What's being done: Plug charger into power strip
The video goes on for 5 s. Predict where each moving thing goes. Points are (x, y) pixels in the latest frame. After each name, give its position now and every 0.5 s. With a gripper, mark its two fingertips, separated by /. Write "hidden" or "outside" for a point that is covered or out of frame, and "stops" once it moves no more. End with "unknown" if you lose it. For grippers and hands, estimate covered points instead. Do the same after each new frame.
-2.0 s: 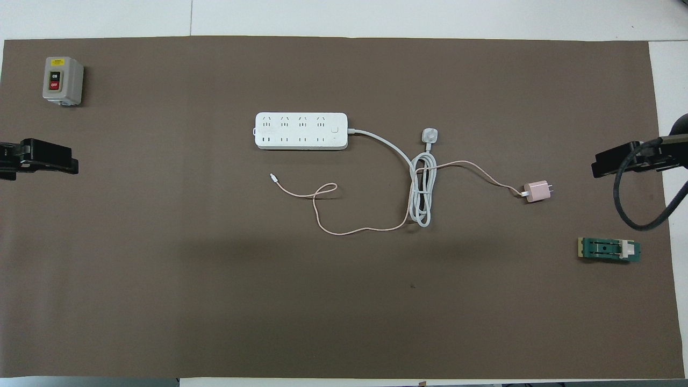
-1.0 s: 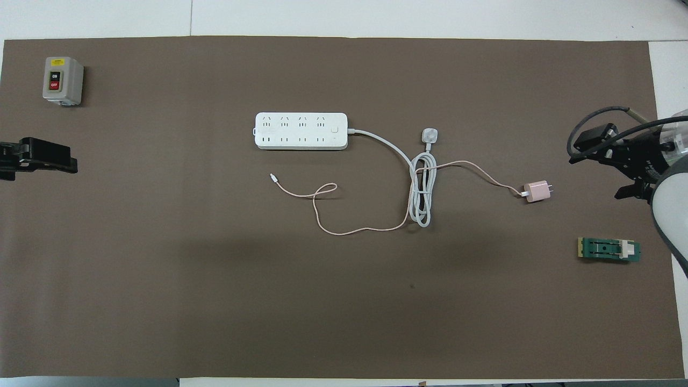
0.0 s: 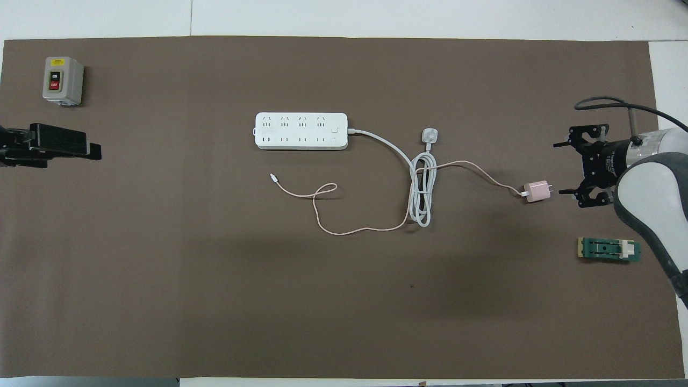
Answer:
pink charger with cable: (536, 191) (536, 191) (536, 191) (536, 191) (536, 191) (536, 191) (536, 191) (536, 191) (536, 191) (538, 191) (512, 162)
robot's left gripper: (95, 152)/(43, 160) (159, 124)/(129, 135) (184, 108)/(182, 126) (227, 130)/(235, 154) (266, 142)/(274, 155) (275, 149)/(281, 157) (262, 155)/(271, 158) (256, 148)/(266, 164) (255, 137)/(267, 173) (254, 133)/(265, 172) (251, 120)/(262, 163)
robot's right gripper: (562, 189)/(557, 146) (563, 189)/(560, 149) (544, 193)/(541, 154) (533, 201)/(527, 163) (545, 198)/(539, 160) (540, 200)/(532, 163) (536, 211)/(526, 175) (541, 211)/(532, 175) (541, 210)/(533, 178) (540, 201)/(535, 182) (518, 173)/(513, 152)

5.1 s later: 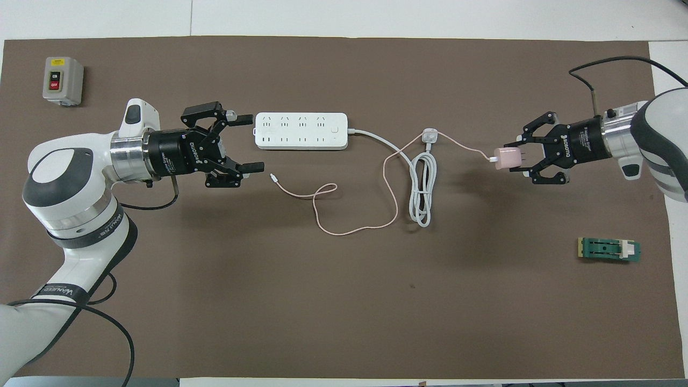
pink charger with cable: (509, 158) (427, 151) (330, 155) (293, 155) (284, 157) (274, 164) stops
robot's left gripper: (251, 120)/(262, 163) (251, 121)/(261, 159) (259, 134)/(266, 154) (262, 139)/(269, 154) (264, 143)/(270, 154) (264, 145)/(270, 155) (266, 155)/(272, 163) (266, 157)/(273, 165) (266, 158)/(273, 166) (274, 163)/(278, 167) (278, 167)/(280, 169)
robot's right gripper: (510, 170)/(506, 148) (429, 165)/(425, 140) (323, 176)/(320, 150) (298, 164)/(296, 140) (280, 176)/(278, 151) stops

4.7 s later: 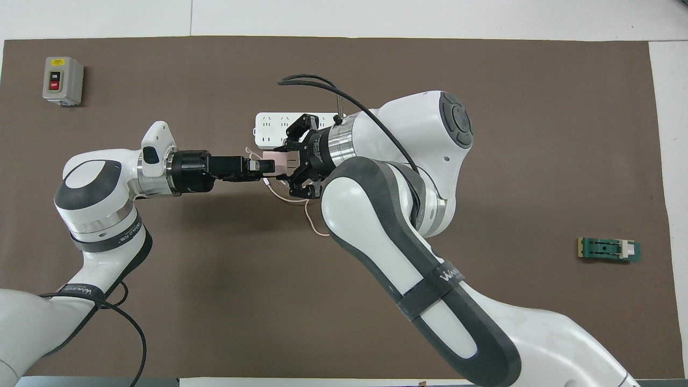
pink charger with cable: (274, 163) (273, 163) (247, 149) (193, 137) (117, 139) (47, 151) (7, 156) (19, 157) (53, 145) (161, 143) (213, 132)
robot's left gripper: (274, 165)/(279, 169) (278, 169)/(278, 169) (264, 160)/(264, 160) (194, 139)/(194, 139) (120, 150)/(120, 151) (36, 167)/(36, 167) outside (22, 164)/(22, 164) (44, 144)/(43, 145) (167, 147)/(167, 147) (221, 128)/(221, 128)
robot's right gripper: (279, 177)/(278, 152) (279, 177)/(277, 152) (277, 174)/(275, 144) (315, 178)/(305, 132) (442, 177)/(404, 147) (569, 177)/(514, 169) (592, 188)/(534, 187) (600, 183)/(541, 184) (615, 181)/(556, 181) (631, 179)/(573, 179) (649, 176)/(591, 178)

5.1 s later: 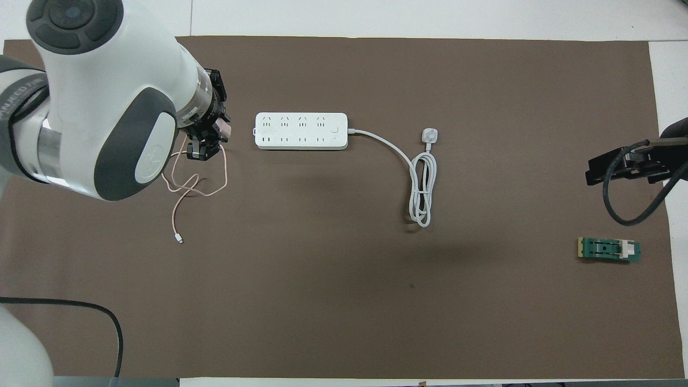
pink charger with cable: (219, 130) (236, 130) (246, 131) (255, 132) (257, 131) (260, 132) (261, 133) stops
robot's left gripper: (223, 129)/(223, 130) (242, 128)/(242, 129) (256, 130)/(256, 130) (260, 130)/(260, 130) (263, 128)/(263, 128) (266, 131)/(266, 132) (268, 132)/(268, 133) (268, 132)/(268, 133) stops

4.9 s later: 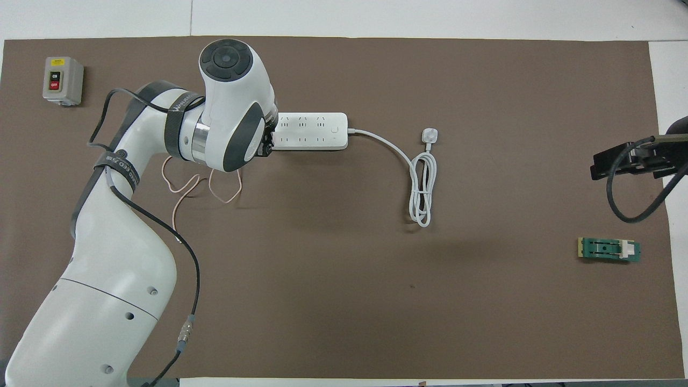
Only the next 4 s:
robot's left gripper: (270, 137)/(270, 137) (271, 138)/(271, 138) (241, 103)/(236, 145) (101, 65)/(73, 117) outside outside (23, 184)/outside (48, 193)/outside (62, 196)/outside

